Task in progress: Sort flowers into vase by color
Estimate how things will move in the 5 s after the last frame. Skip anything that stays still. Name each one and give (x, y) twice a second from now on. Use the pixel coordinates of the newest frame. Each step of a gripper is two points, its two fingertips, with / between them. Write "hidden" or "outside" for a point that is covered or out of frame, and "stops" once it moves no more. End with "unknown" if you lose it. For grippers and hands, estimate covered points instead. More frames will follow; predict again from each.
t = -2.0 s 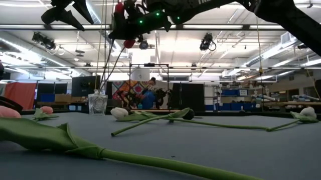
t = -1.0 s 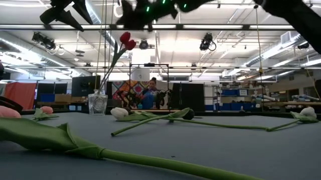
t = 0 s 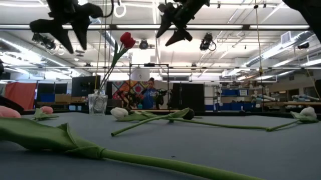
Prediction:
pink tulip: (39, 115) (39, 115) (38, 115) (37, 116) (66, 99) (101, 61) (136, 24) (136, 23) (133, 22) (120, 28) (111, 38)
robot's left gripper: (74, 54)/(86, 50) (75, 80)/(89, 76) (35, 114)/(54, 111) (27, 126)/(39, 125) (71, 100)/(72, 100) (130, 36)/(130, 36) (144, 15)/(144, 14) (144, 17)/(145, 14) (125, 29)/(128, 19) (105, 28)/(109, 20) (94, 38)/(99, 31)
robot's right gripper: (156, 37)/(165, 45) (163, 39)/(170, 49) (179, 51)/(187, 63) (185, 57)/(193, 68) (176, 45)/(181, 56) (158, 7)/(158, 22) outside/(145, 15) (141, 8)/(141, 9) (138, 7)/(138, 7) (123, 15)/(123, 16) (108, 24)/(108, 25)

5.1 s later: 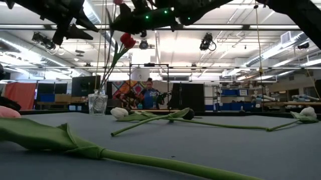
red tulip: (113, 64) (112, 64) (107, 64) (107, 64) (103, 63) stops
red tulip: (115, 67) (114, 67) (108, 66) stops
pink tulip: (110, 40) (110, 44) (107, 46) (107, 44) (108, 38) (108, 34) (104, 36) (100, 42) (95, 47) (94, 52) (97, 57)
robot's left gripper: (94, 39)/(99, 32) (93, 40)/(98, 33) (93, 40)/(98, 33) (92, 42)/(98, 36) (106, 37)/(110, 32) (111, 28)/(113, 25) (111, 24)/(111, 24) (88, 18)/(88, 18) (94, 37)/(94, 37) (98, 44)/(98, 44) (97, 51)/(99, 50)
robot's right gripper: (111, 26)/(111, 26) (111, 30)/(111, 30) (108, 32)/(109, 32) (108, 31)/(108, 32) (111, 18)/(111, 18) (109, 18)/(109, 19) (117, 4)/(119, 11) outside/(145, 8) (141, 0)/(144, 9) (142, 4)/(145, 13) (144, 11)/(148, 19)

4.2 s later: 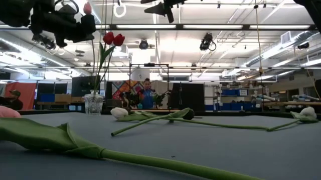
pink tulip: (93, 49) (95, 54) (97, 59) (99, 63) (100, 64) (101, 64) (101, 65) hidden (101, 65) stops
pink tulip: (95, 147) (95, 147) (95, 147) (95, 147) (95, 147) (95, 147) (95, 147) (99, 147) (113, 125) (122, 22) hidden
robot's left gripper: (94, 38)/(94, 38) (98, 47)/(98, 47) (96, 53)/(101, 51) (78, 53)/(86, 50) (67, 54)/(74, 49) (67, 50)/(69, 43) (68, 29)/(66, 15) (59, 6)/outside (61, 7)/outside (68, 8)/outside outside
robot's right gripper: (141, 3)/(144, 11) (142, 5)/(146, 13) (149, 22)/(155, 31) (175, 45)/(181, 53) (189, 54)/(196, 64) (159, 42)/(165, 60) (141, 43)/(148, 68) (118, 143)/(130, 144) (146, 149)/(147, 149) (135, 26)/(135, 26) outside

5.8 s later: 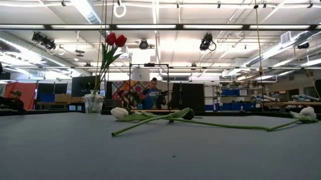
pink tulip: hidden (105, 12) (86, 33) (97, 41) (99, 49) (98, 53) (98, 56) (97, 59) (97, 61) (99, 62) (100, 62)
robot's left gripper: outside (109, 3)/(109, 3) (89, 23)/(89, 23) (98, 35)/(98, 35) (101, 43)/(101, 43) (100, 46)/(100, 46) (100, 47)/(100, 47) (100, 61)/(102, 61) (83, 63)/(90, 62) (80, 47)/(88, 44) (76, 25)/(84, 19)
robot's right gripper: outside (155, 11)/(162, 16) (158, 29)/(163, 33) (161, 34)/(165, 38) (162, 36)/(166, 40) (162, 36)/(166, 40) (162, 36)/(166, 40) (163, 36)/(167, 41) (170, 65)/(177, 70) (185, 93)/(193, 96) (204, 97)/(216, 100)

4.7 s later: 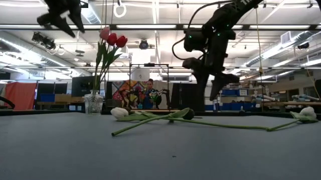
white tulip: (297, 119) (297, 119) (297, 119) (296, 120) (294, 120) (281, 121) (277, 121) stops
robot's left gripper: (75, 39)/(84, 35) (77, 25)/(85, 18) (76, 25)/(83, 18) (84, 24)/(92, 15) (91, 25)/(100, 14) (87, 21)/(96, 9) (88, 21)/(95, 10) (83, 24)/(90, 14) (82, 21)/(86, 11) (80, 19)/(84, 10) (80, 19)/(83, 10)
robot's right gripper: (200, 97)/(210, 101) (215, 97)/(229, 99) (269, 91)/(278, 92) outside/(306, 114) outside/(306, 122) (302, 123)/(287, 121) (296, 125)/(295, 125) (294, 115)/(293, 115) (247, 78)/(247, 79) (216, 53)/(217, 53) (229, 74)/(228, 76)

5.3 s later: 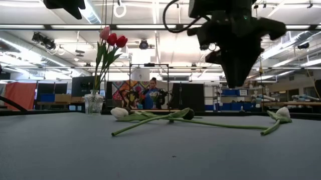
white tulip: (278, 120) (278, 120) (278, 120) (278, 120) (279, 121) (282, 122) (251, 88) (219, 55) (188, 21) (164, 11) (151, 9)
white tulip: (146, 119) (146, 119) (146, 119) (146, 119) (146, 119) (145, 119) (134, 118) (124, 117) (113, 116) stops
black tulip: (160, 118) (160, 118) (160, 118) (160, 118) (159, 118) (157, 118) (151, 118) (145, 117) (139, 117) stops
robot's left gripper: (80, 19)/(84, 10) (82, 19)/(86, 10) (84, 18)/(87, 9) (86, 19)/(90, 11) (87, 19)/(91, 11) (88, 21)/(93, 13) (89, 21)/(94, 13) outside (103, 3)/outside outside outside
robot's right gripper: (240, 85)/(233, 87) (284, 115)/(271, 114) (298, 111)/(282, 110) (309, 115)/(289, 115) (291, 119)/(274, 117) (287, 126)/(280, 126) (271, 92)/(270, 93) (220, 23)/(221, 24) (200, 14)/(200, 15) outside outside

